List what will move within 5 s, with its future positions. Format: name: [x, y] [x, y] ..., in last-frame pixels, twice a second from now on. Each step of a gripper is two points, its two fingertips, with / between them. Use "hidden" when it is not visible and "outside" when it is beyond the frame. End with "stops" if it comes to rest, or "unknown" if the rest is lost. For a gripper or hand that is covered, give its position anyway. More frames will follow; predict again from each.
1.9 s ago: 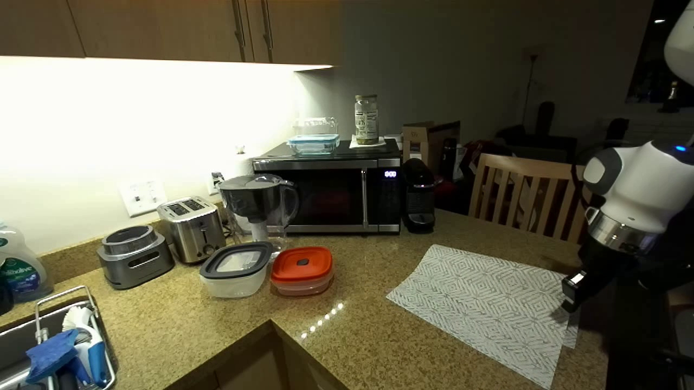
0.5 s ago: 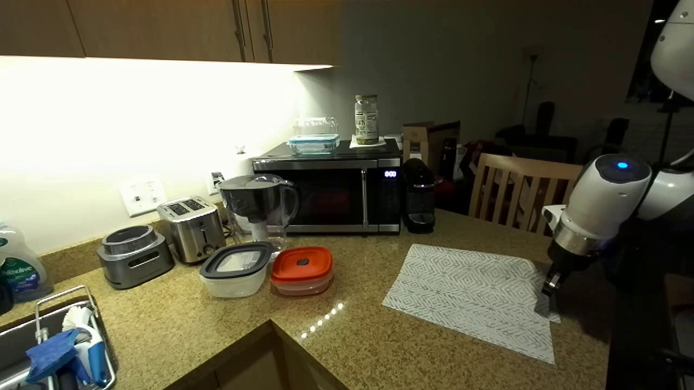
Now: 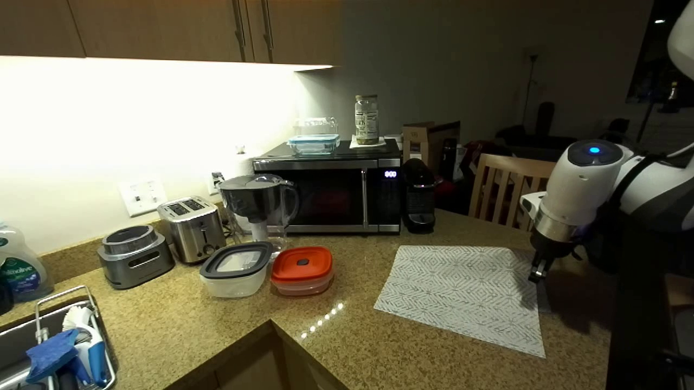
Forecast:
white patterned cloth: [467, 292] [471, 278] [498, 264] [524, 254] [521, 248] [499, 238] [485, 217] [470, 195] [465, 198] [475, 238] [490, 319]
black robot gripper: [531, 281]/[537, 282] [523, 242]/[529, 244] [541, 201]/[547, 203] [545, 184]/[551, 186] [525, 187]/[531, 189] [505, 181]/[510, 182] [495, 163]/[500, 163] [486, 145]/[490, 145] [481, 151]/[485, 150] [482, 184]/[488, 185] [484, 199]/[503, 198]

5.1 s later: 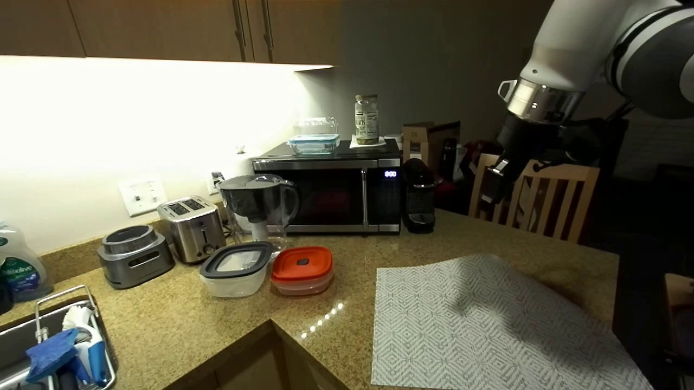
black robot gripper: [485, 200]/[505, 199] [498, 217]/[526, 209] [514, 235]/[544, 225] [528, 247]/[560, 239] [536, 255]/[573, 247] [543, 265]/[583, 256] [551, 276]/[592, 266] [558, 287]/[601, 275] [554, 289]/[597, 276] [543, 286]/[584, 273] [507, 288]/[544, 278]

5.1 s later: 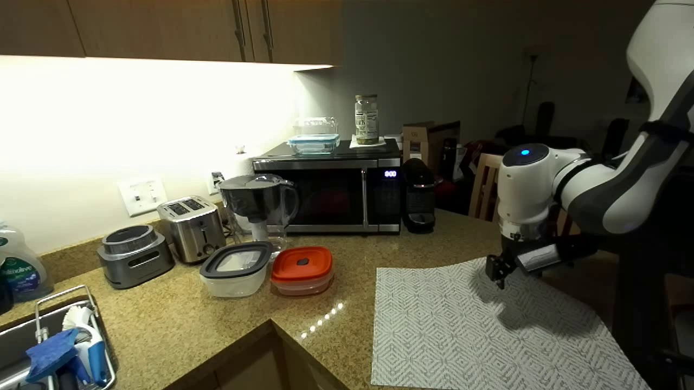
white patterned cloth: [492, 330] [492, 330] [492, 330] [490, 333] [487, 335] [481, 337] [473, 339] [466, 340] [460, 341] stops
black robot gripper: [502, 288]/[539, 278] [478, 298]/[515, 289] [466, 307]/[501, 299] [460, 315]/[497, 308] [454, 319]/[490, 312] [438, 325]/[474, 316] [427, 331]/[463, 320] [416, 337]/[452, 324] [421, 331]/[457, 317] [450, 310]/[485, 296] [481, 292]/[516, 277]

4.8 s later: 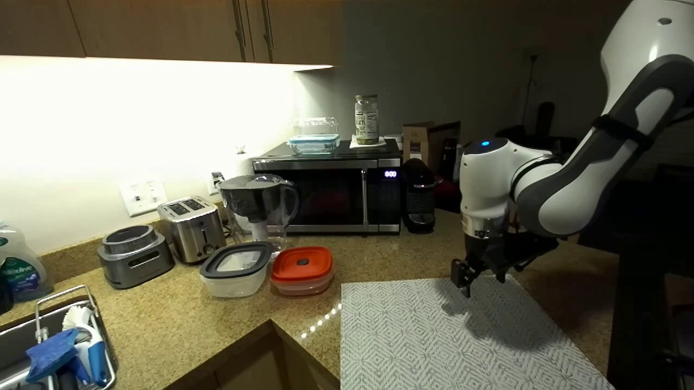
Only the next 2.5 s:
black robot gripper: [467, 297]/[502, 283] [501, 284]/[537, 268] [525, 259]/[563, 242] [538, 245]/[576, 229] [551, 230]/[590, 216] [564, 217]/[603, 204]

